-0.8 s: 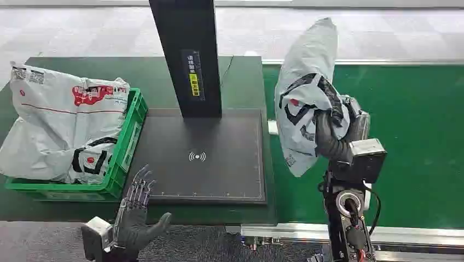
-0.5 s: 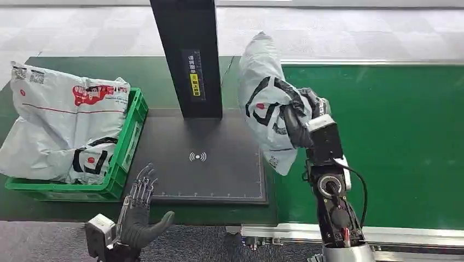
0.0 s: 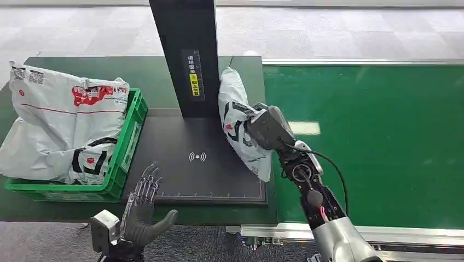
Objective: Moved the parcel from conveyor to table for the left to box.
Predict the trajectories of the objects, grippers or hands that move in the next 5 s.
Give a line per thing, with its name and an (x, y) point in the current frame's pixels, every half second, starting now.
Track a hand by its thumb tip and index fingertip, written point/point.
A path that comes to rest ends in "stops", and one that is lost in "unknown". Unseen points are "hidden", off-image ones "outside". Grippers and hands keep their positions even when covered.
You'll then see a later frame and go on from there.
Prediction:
white plastic parcel with red and black print: (245, 127) (226, 136) (225, 139) (223, 141) (226, 141) (229, 141) (231, 139) (228, 141) (185, 140) (118, 127) (72, 122)
left robot hand: (175, 212)/(160, 177) (175, 213)/(161, 178) (167, 213)/(148, 179) (159, 214)/(135, 179) (185, 197)/(171, 160) (212, 180)/(207, 140) (210, 172)/(207, 145) (196, 169)/(198, 148) (145, 161)/(143, 140) (74, 155)/(68, 131) (27, 147)/(17, 127)
right robot hand: (246, 125)/(253, 109) (217, 167)/(210, 136) (251, 159)/(254, 123) (285, 151)/(297, 109) (285, 156)/(297, 122) (285, 161)/(297, 135) (291, 159)/(303, 134) (296, 162)/(307, 139) (302, 172)/(313, 148) (300, 174)/(313, 151) (299, 174)/(312, 151)

